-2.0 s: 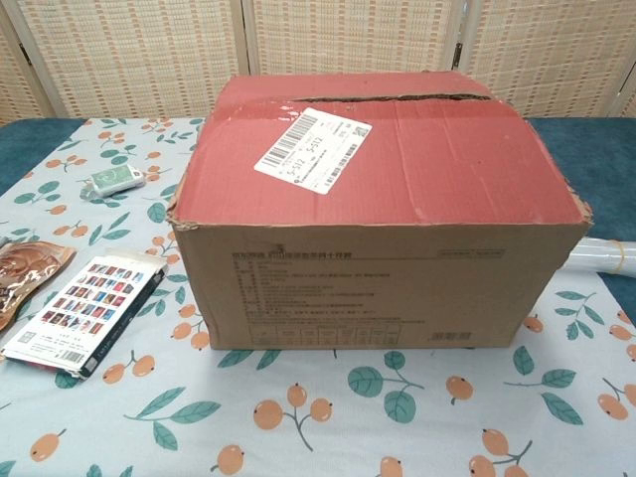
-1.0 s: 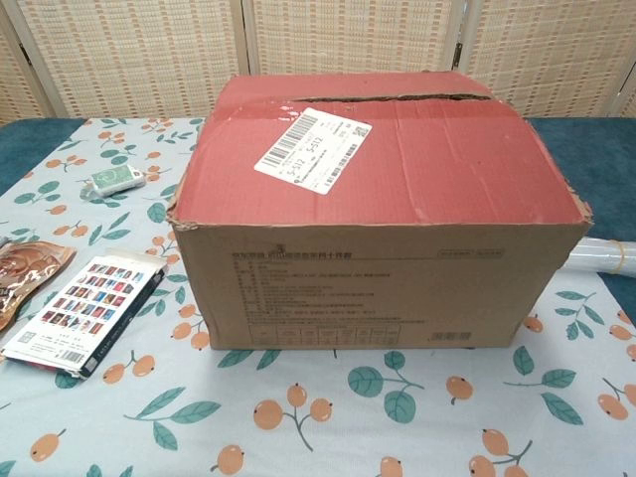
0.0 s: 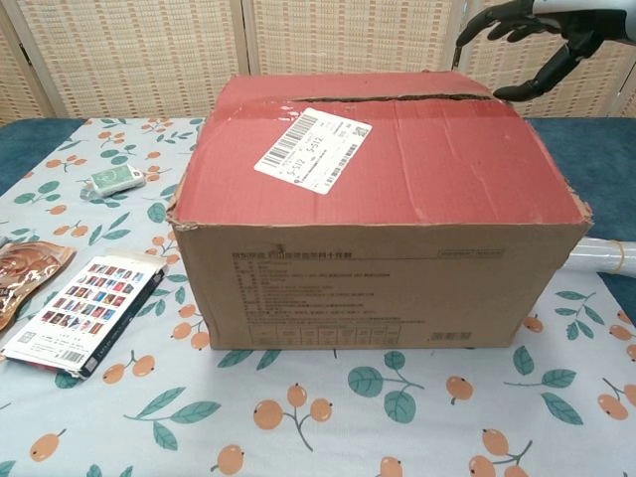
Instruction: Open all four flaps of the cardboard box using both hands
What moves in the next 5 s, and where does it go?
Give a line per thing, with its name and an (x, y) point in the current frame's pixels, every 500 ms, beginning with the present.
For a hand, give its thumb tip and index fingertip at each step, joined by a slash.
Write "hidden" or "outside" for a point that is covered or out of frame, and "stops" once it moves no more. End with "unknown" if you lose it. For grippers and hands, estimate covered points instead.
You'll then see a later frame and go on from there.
cardboard box with red flaps: (378, 214) (378, 214) (378, 213) (377, 207) (376, 197) (376, 201) (378, 214) (378, 214) (378, 214) (380, 208) (378, 199)
right robot hand: (494, 94)/(457, 45) (495, 105)/(457, 54) (479, 104)/(439, 54) (458, 74)/(426, 23) outside outside outside (453, 40)/(455, 21) (432, 79)/(434, 53) (424, 79)/(429, 51) outside

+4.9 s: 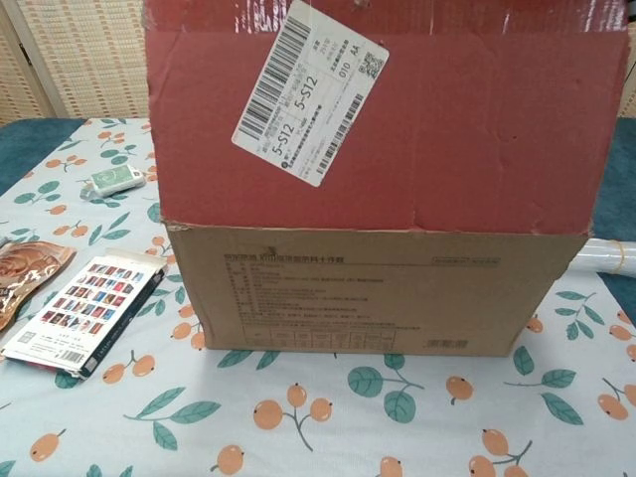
cardboard box with red flaps: (380, 194) (375, 215) (372, 245) (372, 267) (372, 264) stops
right robot hand: outside outside (585, 126)/(527, 88) (485, 98)/(459, 82) (386, 104)/(392, 79) (364, 114)/(370, 83) (333, 125)/(371, 101) (321, 147)/(360, 118) (312, 155)/(350, 129) (324, 156)/(362, 134) (343, 136)/(381, 117)

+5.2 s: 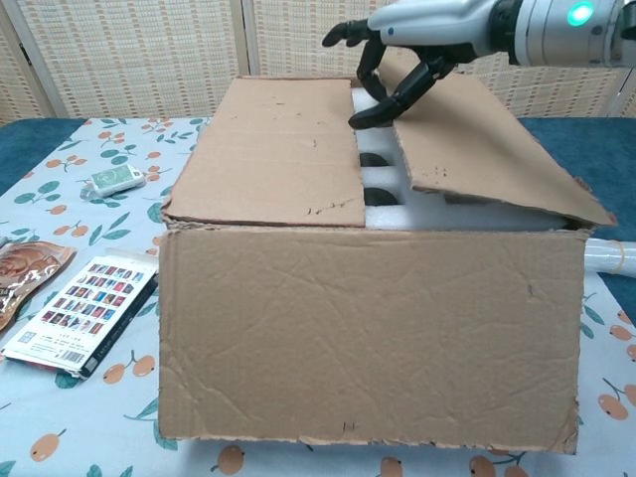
cardboard box with red flaps: (377, 262) (381, 258) (389, 258) (392, 266) (390, 274) stops
right robot hand: (350, 123)/(389, 104) (389, 55)/(428, 47) (509, 3)/(532, 10) outside outside outside outside outside outside outside outside
left robot hand: outside outside outside outside outside outside (41, 40)/(78, 80) (178, 47)/(233, 107) (344, 67)/(362, 136) (410, 97)/(414, 159) (402, 107)/(397, 166)

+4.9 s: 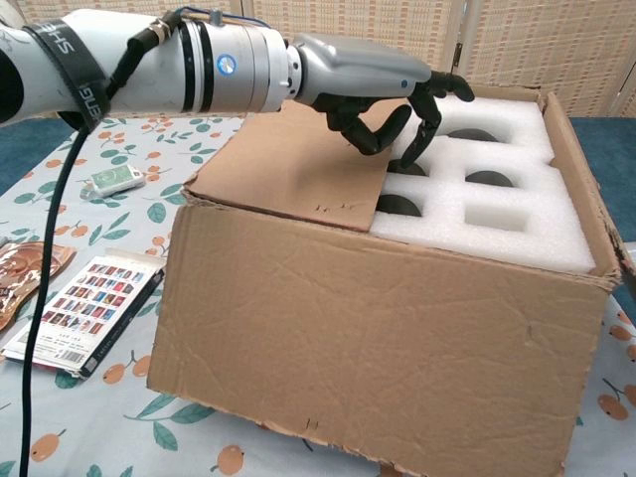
cardboard box with red flaps: (390, 274) (387, 273) (382, 271) (381, 268) (380, 264) (378, 259) (377, 259) (375, 258) (371, 265) (374, 269) (376, 269)
left robot hand: (406, 106)/(402, 166) (390, 100)/(384, 159) (384, 81)/(375, 141) (371, 37)/(365, 95) (323, 6)/(331, 36) (284, 0)/(297, 12) outside outside outside outside outside

